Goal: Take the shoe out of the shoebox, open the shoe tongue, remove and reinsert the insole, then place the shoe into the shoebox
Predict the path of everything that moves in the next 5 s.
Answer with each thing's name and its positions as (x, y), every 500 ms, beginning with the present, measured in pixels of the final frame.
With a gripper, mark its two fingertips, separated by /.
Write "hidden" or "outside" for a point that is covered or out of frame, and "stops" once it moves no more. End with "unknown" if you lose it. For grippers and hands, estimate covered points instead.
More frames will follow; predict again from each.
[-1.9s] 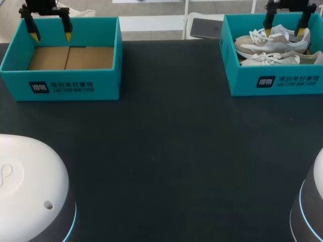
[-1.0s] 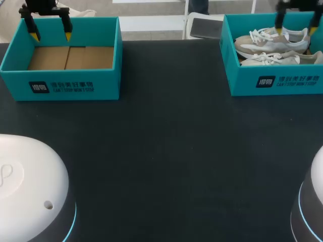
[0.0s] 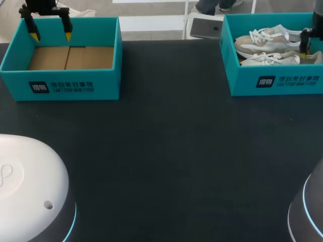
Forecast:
white and beige sneaker: (284, 64) (284, 64) (286, 57) (290, 47) (292, 34) (286, 22) (274, 26) (235, 48) (212, 65) (213, 64) (182, 110)
robot's right gripper: (304, 60)/outside (310, 67)/outside (317, 72)/(321, 72) outside outside outside outside (284, 47)/(289, 46) (264, 67)/(269, 66) (265, 68)/(270, 68) (236, 112)/(241, 112)

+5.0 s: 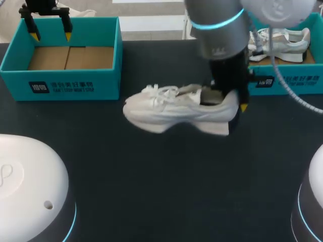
white and beige sneaker: (182, 110) (170, 136) (163, 153) (160, 159) stops
blue and black insole: (183, 112) (171, 136) (164, 152) (161, 158) stops
robot's right gripper: (236, 112)/(241, 112) (223, 137)/(228, 136) (210, 151)/(214, 151) (206, 156)/(210, 156) (193, 150)/(214, 147) (189, 140)/(217, 128) (189, 144)/(216, 129) (196, 149)/(213, 126) (210, 156)/(214, 131) (229, 163)/(226, 139) (229, 168)/(226, 145)

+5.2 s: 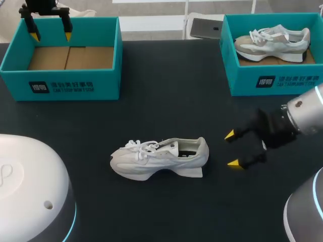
white and beige sneaker: (159, 160) (159, 160) (159, 160) (159, 160) (165, 158) stops
blue and black insole: (161, 159) (161, 159) (161, 159) (161, 159) (166, 158) stops
robot's left gripper: (41, 42)/(68, 42) (41, 42)/(68, 42) (41, 42)/(68, 42) (41, 42)/(68, 42) (41, 42)/(68, 42) (43, 41)/(69, 41) (67, 60)/(95, 56) (77, 66)/(106, 63) (103, 100)/(132, 96) (130, 128)/(158, 124) (149, 140)/(177, 138)
robot's right gripper: (230, 167)/(227, 144) (216, 171)/(214, 147) (198, 171)/(196, 149) (189, 176)/(188, 154) (195, 173)/(193, 152) (197, 171)/(194, 151) stops

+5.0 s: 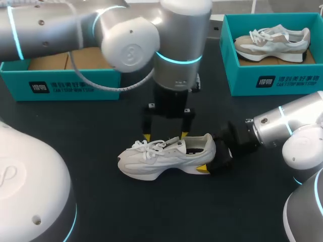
robot's left gripper: (149, 140)/(177, 138) (163, 144)/(190, 144) (159, 150)/(185, 153) (160, 148)/(173, 150) (150, 145)/(151, 145) (127, 154)/(128, 154) (117, 159)/(125, 159) (106, 142)/(134, 143) (107, 107)/(134, 116) (127, 89)/(144, 107) (149, 94)/(150, 103)

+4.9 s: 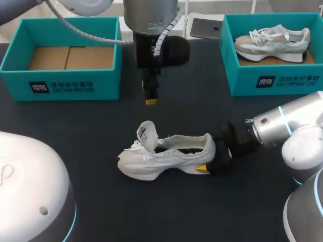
blue and black insole: (168, 157) (168, 157) (168, 157) (168, 157) (168, 157) (168, 157) (168, 157) (168, 157) (168, 157) (168, 155) (169, 149)
robot's left gripper: (147, 92)/(150, 105) (152, 102)/(151, 102) (166, 126)/(166, 126) (171, 130)/(171, 130) (185, 134)/(185, 134) (188, 154)/(189, 155) (184, 159)/(184, 159) (182, 157)/(181, 165) (181, 162)/(181, 163) (180, 155)/(180, 156) (177, 146)/(177, 146)

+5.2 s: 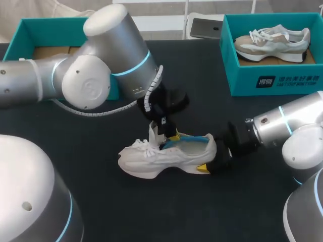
blue and black insole: (169, 146) (173, 138) (182, 142) (186, 145) (186, 146) (187, 144) (188, 143) (197, 126) (208, 99) (197, 84) (191, 82)
robot's left gripper: (176, 141)/(176, 141) (176, 134)/(176, 135) (190, 140)/(190, 141) (196, 143)/(196, 144) (195, 136)/(196, 152) (196, 141)/(197, 152) (200, 144)/(200, 145) (206, 126)/(207, 128) (214, 97)/(215, 98) (200, 79)/(200, 80) (195, 76)/(195, 76)

